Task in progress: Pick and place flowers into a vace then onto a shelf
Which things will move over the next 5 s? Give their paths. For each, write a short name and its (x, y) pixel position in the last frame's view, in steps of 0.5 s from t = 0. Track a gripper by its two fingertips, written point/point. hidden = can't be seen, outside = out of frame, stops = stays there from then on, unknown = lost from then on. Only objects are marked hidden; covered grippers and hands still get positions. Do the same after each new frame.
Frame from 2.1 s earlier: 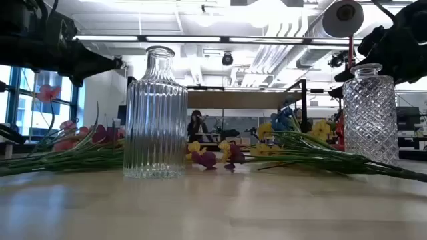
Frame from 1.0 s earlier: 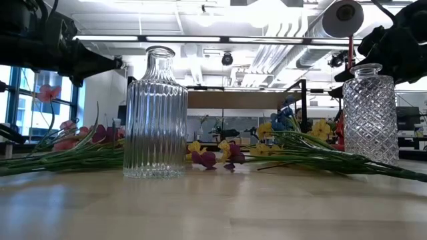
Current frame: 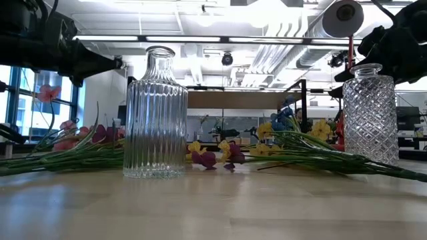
robot's left gripper: (116, 66)/(116, 64) (116, 66)/(116, 64) (117, 59)/(116, 57) (117, 60)/(117, 56) (116, 62)/(117, 58) (114, 71)/(115, 67) (111, 73)/(112, 70) (111, 69)/(111, 66) (111, 44)/(111, 41) (115, 56)/(119, 51) (40, 77)/(63, 67)
robot's right gripper: (335, 81)/(328, 95) (335, 81)/(328, 95) (335, 81)/(328, 95) (335, 81)/(328, 95) (325, 64)/(323, 82) (322, 43)/(322, 69) (322, 42)/(322, 68) (321, 51)/(323, 76) (321, 52)/(324, 78) (321, 69)/(328, 94) (322, 77)/(330, 101)

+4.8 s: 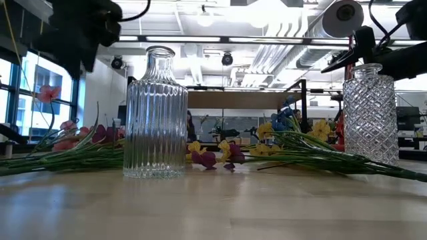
pink flower bunch: (70, 140) (70, 140) (71, 141) (72, 142) (79, 127) (99, 92) (131, 47) (159, 11) (148, 11) (145, 21) (159, 18)
purple flower bunch: (127, 155) (127, 155) (127, 155) (127, 155) (128, 155) (131, 155) (134, 155) stops
robot's left gripper: (72, 81)/(87, 73) outside/(17, 58) outside/(32, 144) (26, 167)/(47, 168) (42, 166)/(42, 166) (89, 78)/(89, 78) outside outside outside outside outside
robot's right gripper: (322, 74)/(329, 98) (323, 81)/(332, 104) (323, 81)/(332, 105) (322, 85)/(332, 109) (322, 90)/(332, 114) (322, 92)/(332, 114) (322, 93)/(332, 114) (323, 92)/(332, 114) (328, 87)/(335, 114) (330, 86)/(337, 114) (331, 86)/(338, 114)

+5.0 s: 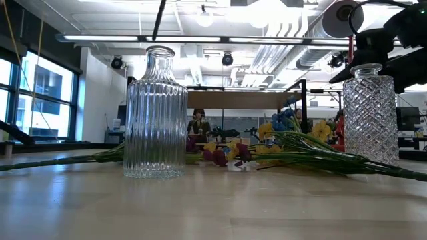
ribbed clear glass vase: (155, 115) (149, 114) (145, 113) (140, 112) (135, 111) stops
pink flower bunch: (159, 18) (179, 32) (174, 31) (170, 30) (165, 29) (159, 20) (155, 9) hidden (132, 4) (138, 13) (147, 18)

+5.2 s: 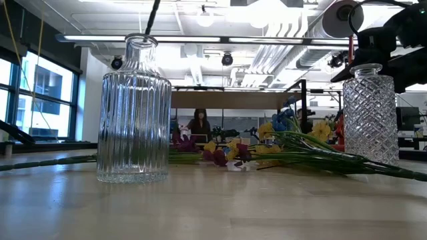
ribbed clear glass vase: (134, 111) (134, 111) (154, 111) stops
pink flower bunch: (151, 19) (153, 29) (164, 41) stops
purple flower bunch: (136, 155) (136, 155) (136, 155) (136, 155) (136, 155) (136, 155) (136, 155) (136, 155) (136, 155) (133, 155) (120, 113)
robot's left gripper: outside outside outside (186, 1)/outside (144, 6)/outside (63, 49)/(79, 46) (60, 121)/(79, 113) (88, 150)/(101, 150) (103, 157)/(115, 155) (100, 169)/(107, 169) (124, 125)/(125, 125)
robot's right gripper: (332, 84)/(338, 113) (333, 84)/(339, 113) (332, 84)/(338, 113) (332, 84)/(338, 113) (333, 85)/(338, 113) (331, 86)/(337, 113) (331, 86)/(337, 114) (331, 87)/(337, 114) (331, 95)/(339, 122) stops

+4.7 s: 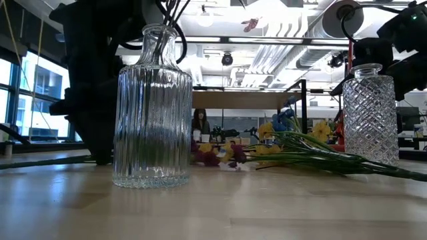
ribbed clear glass vase: (154, 110) (154, 110) (154, 110) (154, 110) (154, 110) (154, 110) (154, 110) (154, 110) (154, 110) (151, 110) (145, 110)
pink flower bunch: (162, 43) (162, 43) (162, 43) (162, 43) (162, 43) (162, 43) (162, 43) (162, 43) (162, 43) (159, 44) (154, 46)
purple flower bunch: (131, 155) (113, 85) (141, 3) hidden hidden hidden hidden hidden (156, 9) (153, 20) (147, 38)
robot's left gripper: (98, 170)/(99, 170) (114, 81)/(116, 80) outside outside outside outside outside outside outside outside outside

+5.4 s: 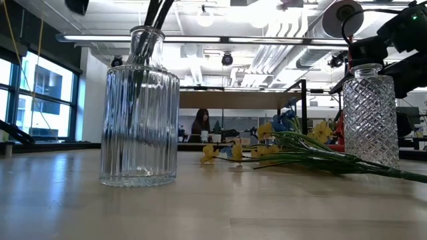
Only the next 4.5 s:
diamond-patterned glass vase: (370, 117) (370, 117) (370, 117) (370, 117) (375, 117) (381, 117) stops
pink flower bunch: (149, 48) (146, 56) (143, 63) (141, 68) (142, 68) (142, 68) (143, 68) (143, 68) (142, 68) (144, 72)
purple flower bunch: (143, 52) (138, 64) (134, 76) (131, 83) (132, 83) (133, 83) (134, 83) (134, 83) (136, 81) (136, 86)
robot's left gripper: outside (167, 6)/outside (157, 8)/outside (157, 8)/outside (157, 6)/outside (157, 6)/outside (158, 3)/outside (159, 3)/outside (159, 4)/outside (155, 11)/(156, 1)
robot's right gripper: (331, 96)/(342, 124) (329, 97)/(341, 125) (333, 94)/(345, 124) (325, 26)/(322, 62) (345, 43)/(334, 66) outside/(329, 24) outside/(326, 11) outside/(282, 41) (186, 28)/(188, 80) (150, 54)/(166, 91)

